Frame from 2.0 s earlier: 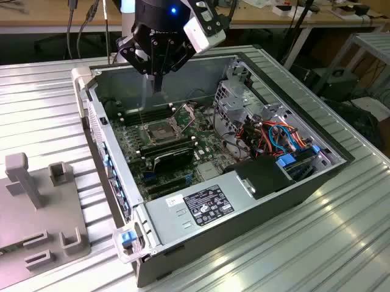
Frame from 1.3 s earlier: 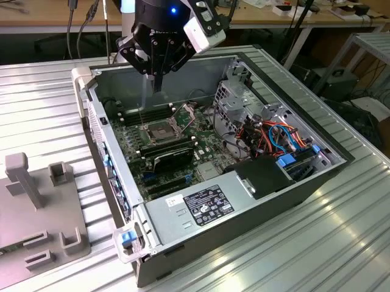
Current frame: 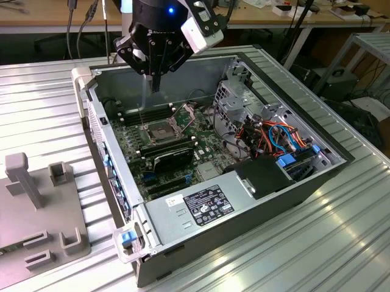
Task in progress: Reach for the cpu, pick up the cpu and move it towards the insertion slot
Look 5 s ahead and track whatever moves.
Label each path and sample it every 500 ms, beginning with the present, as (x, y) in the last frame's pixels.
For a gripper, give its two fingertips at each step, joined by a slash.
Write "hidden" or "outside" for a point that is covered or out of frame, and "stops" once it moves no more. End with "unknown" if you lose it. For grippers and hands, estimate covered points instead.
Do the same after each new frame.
gripper: (155, 93)/(155, 93) (151, 94)/(151, 94) (147, 95)/(147, 95) (145, 95)/(144, 95) (142, 95)/(142, 95) (140, 96)/(140, 96) (138, 96)/(138, 96) (136, 96)/(136, 96) (134, 97)/(133, 97) (132, 97)/(132, 97) (129, 98)/(129, 98)

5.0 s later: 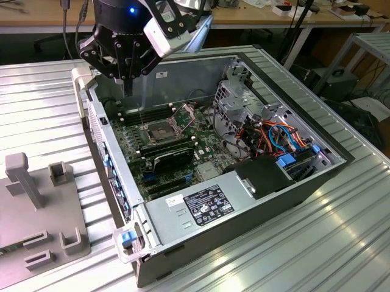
gripper: (129, 98)/(129, 98) (127, 98)/(126, 98) (124, 98)/(124, 98) (122, 99)/(121, 99) (119, 99)/(119, 99) (117, 100)/(117, 100) (114, 100)/(113, 100) (111, 101)/(110, 101) (106, 101)/(106, 101) (104, 102)/(103, 102) (100, 102)/(100, 102)

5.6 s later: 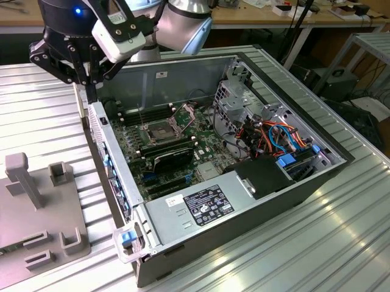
gripper: (94, 103)/(93, 104) (89, 104)/(88, 104) (81, 105)/(81, 105) (77, 106)/(77, 106) (71, 107)/(71, 107) (64, 109)/(64, 109) (60, 113)/(59, 113) (52, 120)/(51, 120) (46, 124)/(45, 124) (38, 129)/(38, 129) (29, 134)/(29, 134)

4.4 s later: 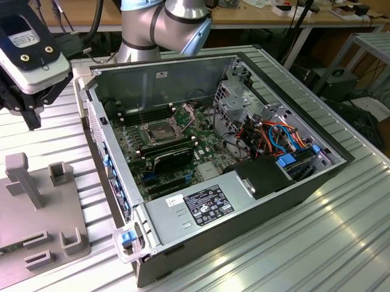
gripper: (40, 128)/(39, 128) (31, 133)/(30, 133) (21, 138)/(21, 138) (13, 143)/(12, 143) (13, 143)/(12, 143) (10, 144)/(10, 144) outside outside outside outside outside

